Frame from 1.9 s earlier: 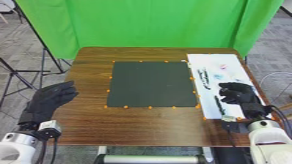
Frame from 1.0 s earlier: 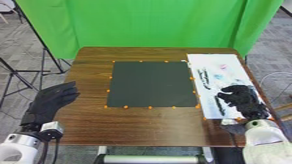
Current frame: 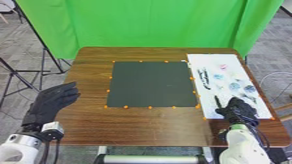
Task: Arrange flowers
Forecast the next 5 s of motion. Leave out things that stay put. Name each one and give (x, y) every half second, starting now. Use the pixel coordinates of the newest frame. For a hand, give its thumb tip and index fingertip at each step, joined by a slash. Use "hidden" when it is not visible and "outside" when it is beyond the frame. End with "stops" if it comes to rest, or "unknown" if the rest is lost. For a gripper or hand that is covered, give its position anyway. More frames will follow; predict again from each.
dark green narrow leaf sprig: (219, 105) (219, 105) (219, 105) (219, 106) (218, 106) (218, 106) (218, 105) (221, 102) (223, 98) (223, 96) hidden
right hand: (216, 111)/(229, 102) (215, 110)/(226, 103) (215, 110)/(224, 103) (218, 109)/(225, 103) (221, 109)/(226, 103) (221, 110)/(226, 104) (220, 108)/(226, 102) (220, 101)/(226, 95) (219, 95)/(226, 90) (208, 90)/(214, 84) (181, 81)/(186, 75)

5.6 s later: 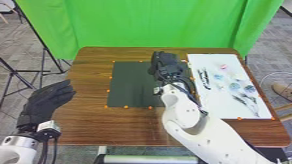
left hand: (74, 92)/(70, 81) (80, 89)/(75, 77) (83, 83)/(78, 72) (86, 81)/(82, 70) (84, 83)/(79, 71) (84, 85)/(80, 74) (84, 87)/(80, 76) (83, 89)/(79, 77) (82, 91)/(77, 79) (81, 92)/(76, 80) (80, 93)/(75, 81)
right hand: (149, 72)/(153, 64) (129, 74)/(132, 66) (130, 90)/(132, 83) (127, 97)/(127, 90) (125, 96)/(124, 88) (119, 101)/(121, 92) (114, 106)/(118, 95) (116, 106)/(119, 95) (117, 107)/(121, 95) (118, 108)/(122, 95) (114, 109)/(118, 96)

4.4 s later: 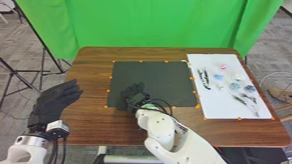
branching green sprig: (246, 103) (246, 103) (246, 103) hidden hidden (246, 103) (246, 103) (246, 103) (245, 100) (241, 94) (214, 80)
left hand: (81, 92)/(76, 80) (80, 92)/(75, 81) (79, 94)/(74, 83) (74, 97)/(68, 86) (73, 98)/(66, 87) (73, 99)/(67, 87) (73, 99)/(67, 88) (73, 99)/(67, 88) (73, 99)/(67, 88) (72, 100)/(66, 89) (70, 100)/(63, 88)
right hand: (118, 107)/(122, 94) (117, 109)/(121, 96) (99, 110)/(104, 96) (178, 81)/(188, 71) (228, 83)/(241, 75) (248, 100)/(262, 93) (250, 108)/(263, 101) (250, 109)/(261, 102) (248, 107)/(257, 102) (243, 102)/(251, 96) (216, 88)/(222, 82)

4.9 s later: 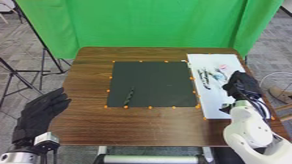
branching green sprig: (221, 79) (183, 86) (146, 93) (142, 95) (139, 96) stops
left hand: (70, 100)/(63, 88) (69, 99)/(63, 87) (69, 97)/(63, 85) (70, 96)/(64, 85) (71, 96)/(65, 85) (72, 97)/(66, 85) (73, 97)/(68, 86) (74, 98)/(68, 87) (76, 99)/(70, 87) (77, 99)/(72, 87) (78, 98)/(73, 86)
right hand: (223, 87)/(229, 82) (188, 92)/(192, 86) (154, 97)/(155, 90) (151, 99)/(150, 91) (146, 98)/(146, 90) (138, 94)/(144, 86) (130, 91)/(141, 82) (133, 92)/(142, 82) (175, 81)/(182, 73) (196, 79)/(202, 71) (198, 81)/(204, 74)

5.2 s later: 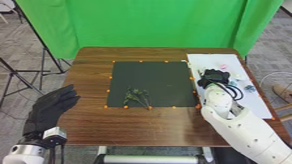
dark forked sprig: (204, 78) (205, 78) (203, 76) (199, 73) (194, 73) (183, 85) (175, 92) (171, 94) (168, 92) stops
right hand: (198, 83)/(204, 76) (201, 82)/(204, 75) (200, 79)/(202, 73) (196, 76)/(199, 70) (191, 76)/(195, 70) (182, 89)/(185, 81) (176, 97)/(177, 89) (174, 99)/(175, 90) (170, 95)/(176, 85) (177, 89)/(185, 79) (208, 83)/(216, 74)

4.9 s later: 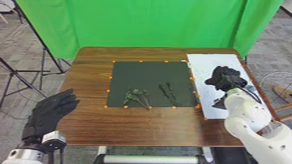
white flower: hidden hidden hidden hidden hidden (136, 64) (129, 75) (122, 87) (119, 92) stops
left hand: (78, 101)/(73, 89) (79, 100)/(74, 89) (77, 99)/(72, 87) (74, 99)/(68, 87) (70, 100)/(64, 88) (67, 102)/(61, 90) (71, 98)/(65, 86) (75, 94)/(69, 82) (76, 94)/(70, 82) (74, 95)/(68, 83) (73, 98)/(66, 86)
right hand: (206, 82)/(214, 73) (216, 88)/(223, 78) (219, 90)/(226, 82) (205, 87)/(210, 79) (170, 78)/(172, 70) (135, 69)/(135, 60) (129, 79)/(128, 71) (122, 89)/(122, 81) (117, 92)/(117, 82) (112, 89)/(114, 77) (133, 81)/(137, 69)

